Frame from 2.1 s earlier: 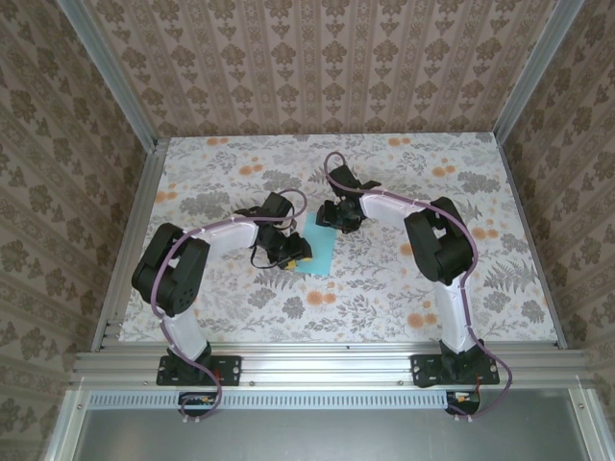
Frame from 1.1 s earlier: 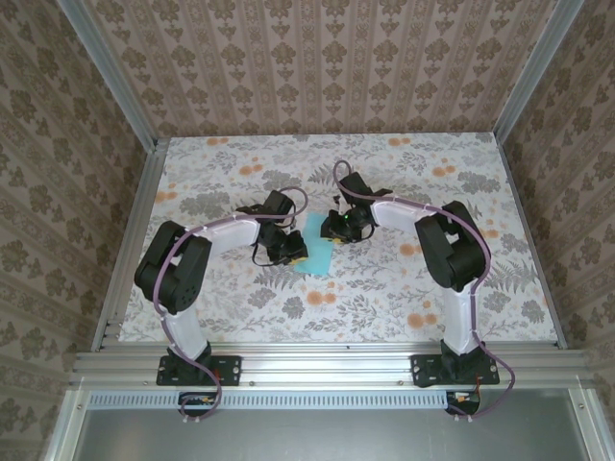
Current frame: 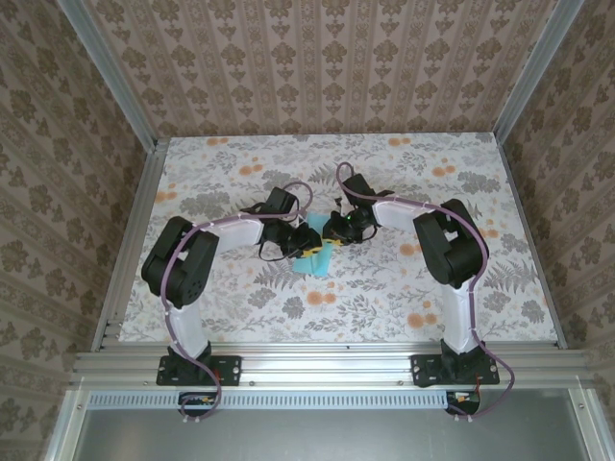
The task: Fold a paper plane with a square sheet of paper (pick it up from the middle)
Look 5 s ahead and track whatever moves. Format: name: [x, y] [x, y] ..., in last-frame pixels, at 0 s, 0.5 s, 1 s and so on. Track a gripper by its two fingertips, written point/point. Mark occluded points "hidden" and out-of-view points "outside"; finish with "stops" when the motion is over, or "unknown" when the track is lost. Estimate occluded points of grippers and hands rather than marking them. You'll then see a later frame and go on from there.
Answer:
robot's left gripper: [316, 251]/[321, 248] [315, 250]/[320, 246] [315, 248]/[320, 245] [314, 249]/[319, 246] [302, 248]/[313, 240] [301, 260]/[304, 258] [300, 263]/[301, 263] stops
robot's right gripper: [324, 239]/[328, 241] [327, 242]/[335, 245] [316, 256]/[326, 256] [318, 254]/[322, 253] [325, 251]/[325, 251] [325, 249]/[325, 249] [327, 247]/[327, 247] stops

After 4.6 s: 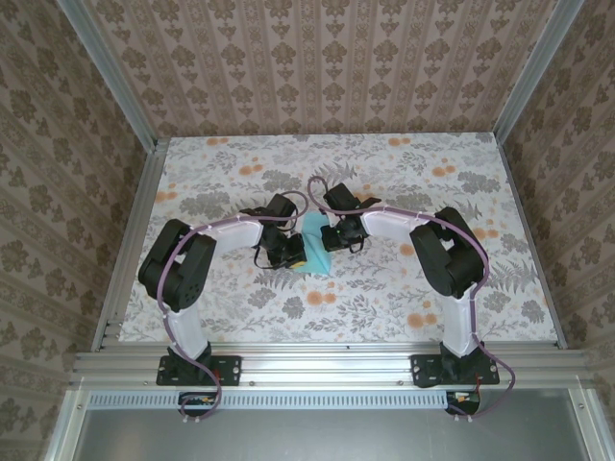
robot's left gripper: [301, 264]/[302, 263] [301, 264]/[302, 263] [301, 264]/[302, 263] [301, 262]/[304, 261] [312, 243]/[315, 241] [313, 245]/[315, 244] [312, 247]/[313, 246] [311, 249]/[313, 248] [315, 243]/[317, 241] stops

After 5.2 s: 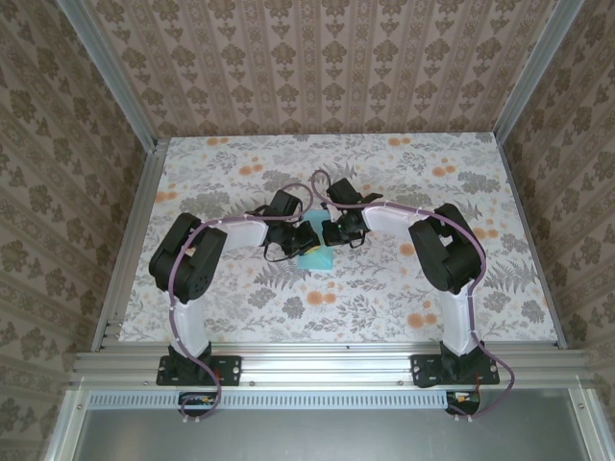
robot's left gripper: [316, 247]/[317, 246] [316, 248]/[317, 247] [316, 248]/[317, 247] [316, 248]/[317, 247] [316, 248]/[316, 248] [316, 248]/[316, 248] [316, 248]/[317, 248] [316, 248]/[317, 248] [316, 248]/[317, 248] [308, 244]/[309, 243] [294, 231]/[296, 230]
robot's right gripper: [328, 241]/[329, 241] [328, 241]/[330, 240] [330, 231]/[335, 231] [326, 249]/[327, 249] [325, 260]/[327, 260] [326, 263]/[328, 263] [329, 269]/[331, 269] [322, 257]/[324, 257] [326, 267]/[328, 267] stops

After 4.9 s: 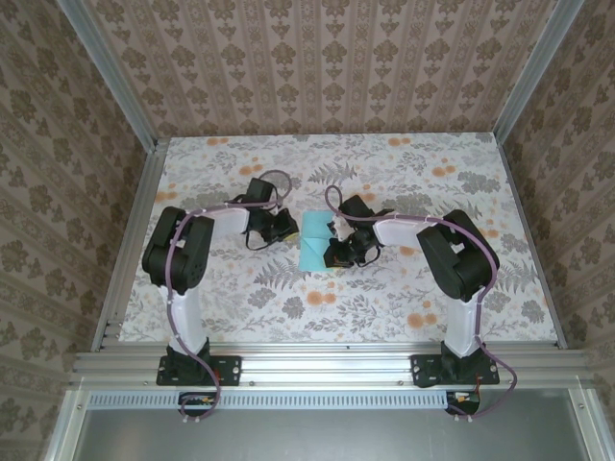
robot's left gripper: [295, 233]/[296, 233] [315, 242]/[316, 241] [322, 256]/[323, 256] [322, 256]/[323, 255] [315, 251]/[316, 251] [312, 248]/[312, 248] [305, 241]/[305, 241] [303, 236]/[303, 236] stops
robot's right gripper: [327, 268]/[329, 268] [327, 268]/[328, 268] [328, 268]/[328, 268] [329, 269]/[329, 269] [329, 269]/[329, 269] [329, 269]/[329, 269] [330, 269]/[330, 269] [328, 261]/[328, 261] [315, 252]/[316, 252] [322, 260]/[322, 260] [336, 269]/[336, 270]

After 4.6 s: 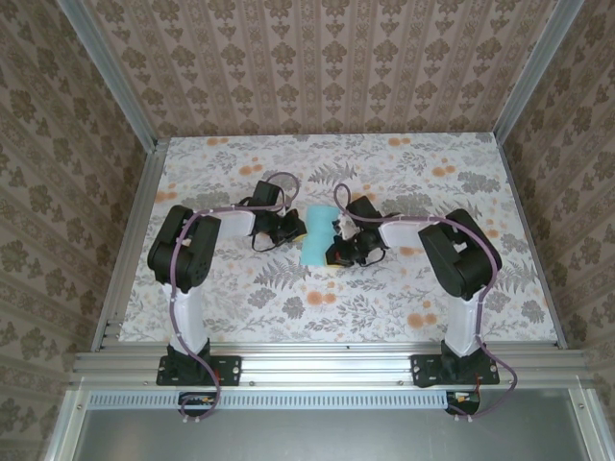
light blue paper: [320, 235] [320, 235] [320, 235] [321, 235] [321, 234] [322, 234] [323, 233] [313, 219] [265, 207] [260, 215] [298, 230]
robot's left gripper: [304, 234]/[304, 234] [305, 233]/[310, 231] [294, 231]/[307, 224] [292, 243]/[305, 235] [295, 256]/[308, 249] [302, 245]/[315, 238] [319, 236]/[324, 233] [312, 227]/[312, 227] [257, 203]/[257, 203] [276, 224]/[276, 224] [306, 235]/[308, 236]
robot's right gripper: [326, 266]/[326, 266] [335, 258]/[338, 258] [326, 228]/[335, 228] [333, 237]/[335, 237] [340, 236]/[340, 236] [339, 236]/[340, 236] [339, 236]/[340, 236] [343, 218]/[356, 222] [364, 210]/[387, 218] [378, 209]/[401, 218] [392, 209]/[415, 220]

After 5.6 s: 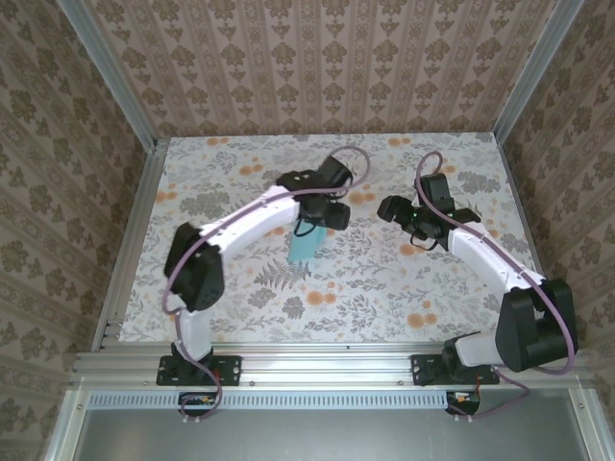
light blue paper: [308, 233] [308, 234] [308, 234] [308, 234] [303, 243] [299, 249] [300, 250] [301, 248] [302, 244] stops
robot's left gripper: [322, 218]/[340, 222] [276, 232]/[293, 228] [288, 239]/[297, 235] [292, 231]/[301, 228] [285, 242]/[294, 238] [275, 251]/[288, 244] [272, 268]/[283, 262] [273, 268]/[283, 262] [278, 260]/[288, 254] [293, 245]/[299, 242] [294, 246]/[300, 244]
robot's right gripper: [383, 211]/[405, 223] [323, 244]/[344, 253] [314, 249]/[334, 259] [315, 248]/[334, 257] [317, 249]/[337, 259] [308, 254]/[329, 263] [301, 263]/[320, 271] [305, 275]/[316, 281] [312, 277]/[312, 277] [322, 267]/[322, 267] [318, 264]/[323, 267]

